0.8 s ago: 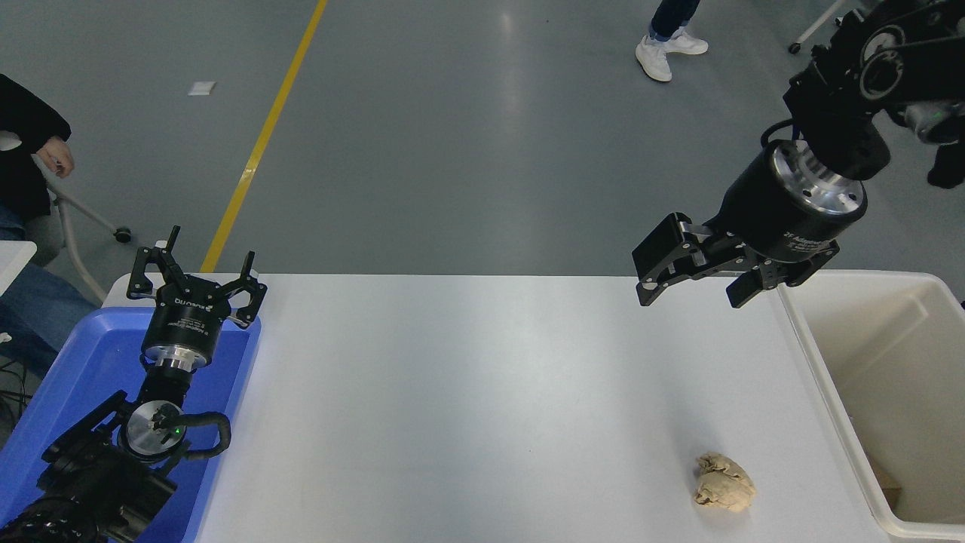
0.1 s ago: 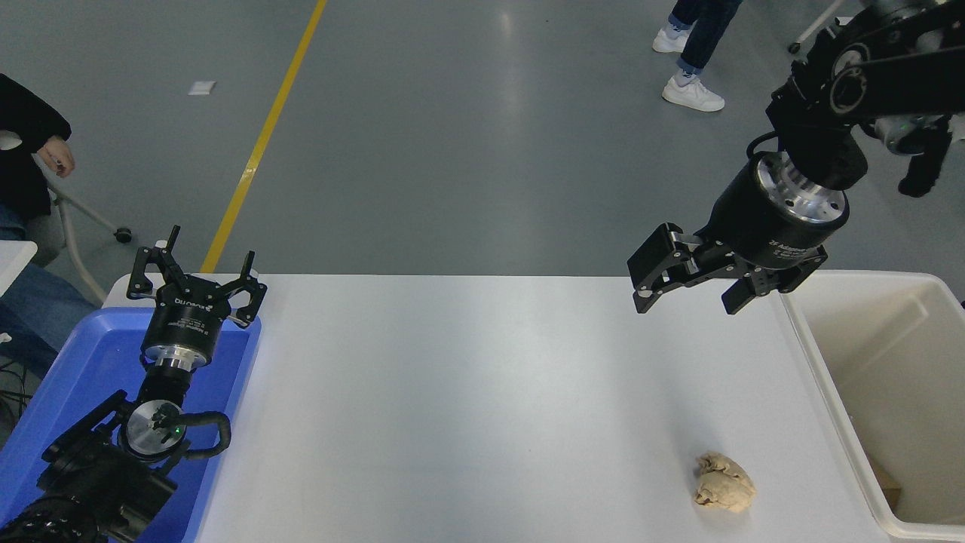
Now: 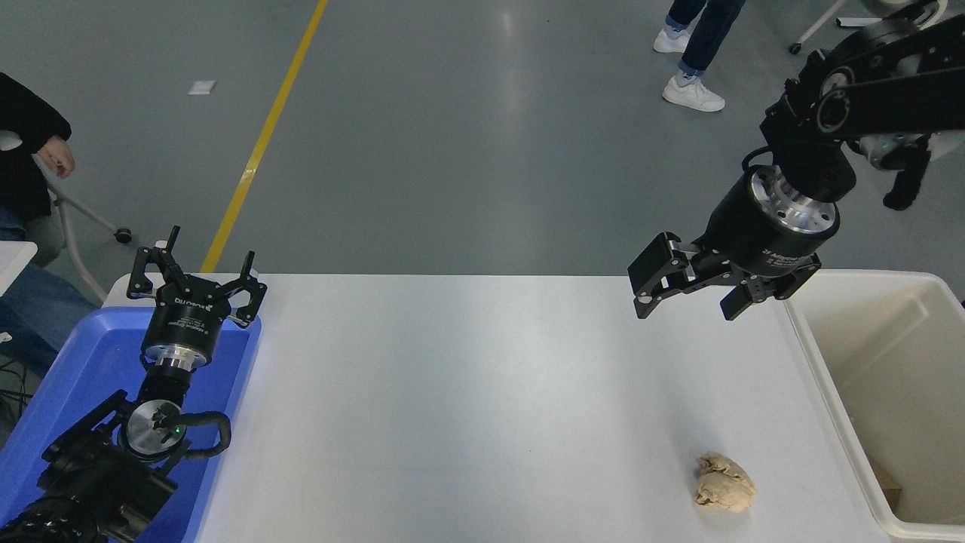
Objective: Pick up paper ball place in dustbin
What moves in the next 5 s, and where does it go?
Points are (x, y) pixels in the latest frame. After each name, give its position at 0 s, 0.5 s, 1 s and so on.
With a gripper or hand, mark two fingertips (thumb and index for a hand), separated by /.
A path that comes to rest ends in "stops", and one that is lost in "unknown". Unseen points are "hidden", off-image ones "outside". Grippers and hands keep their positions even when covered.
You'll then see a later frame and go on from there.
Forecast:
crumpled brown paper ball: (724, 483) (724, 483) (724, 483) (724, 483) (726, 486) (744, 455) (793, 363) (848, 289) (923, 267) (957, 307) (939, 378)
left hand: (71, 160)/(68, 173) (71, 160)/(68, 173) (71, 160)/(68, 173) (71, 160)/(68, 173) (71, 160)/(68, 173) (71, 160)/(68, 173) (54, 133)/(57, 144) outside outside outside outside
robot's right gripper: (647, 310)/(728, 312) (680, 359)/(754, 366) (715, 424)/(781, 433) (719, 456)/(782, 466) (726, 482)/(739, 485) (741, 469)/(741, 469) (799, 360)/(799, 360) (840, 279)/(840, 279) (940, 261)/(940, 261) outside (941, 378)/(941, 378)

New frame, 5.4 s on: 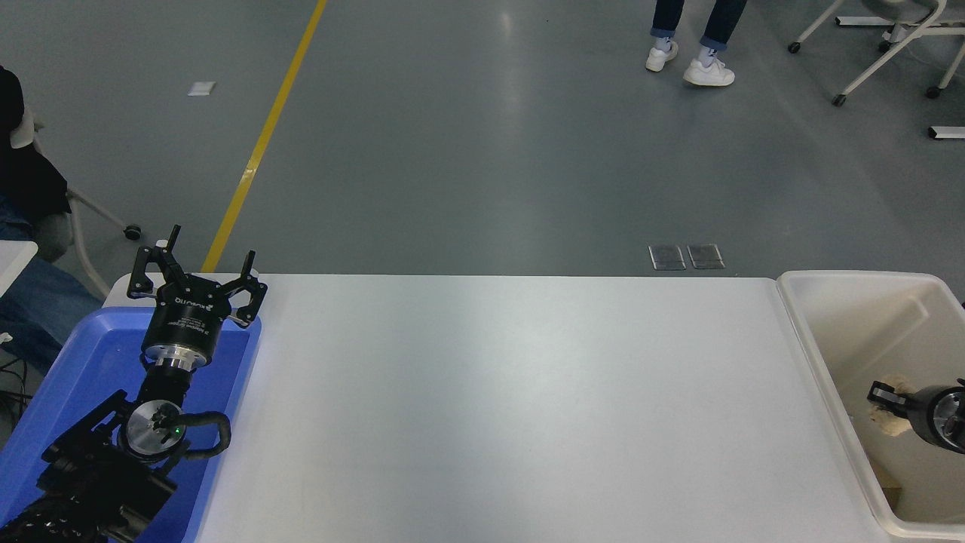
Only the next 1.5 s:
crumpled brown paper ball: (893, 406) (855, 445) (844, 448) hidden
robot's right gripper: (881, 397)/(924, 415) (872, 395)/(939, 424) (848, 344)/(919, 361) (718, 312)/(794, 320)

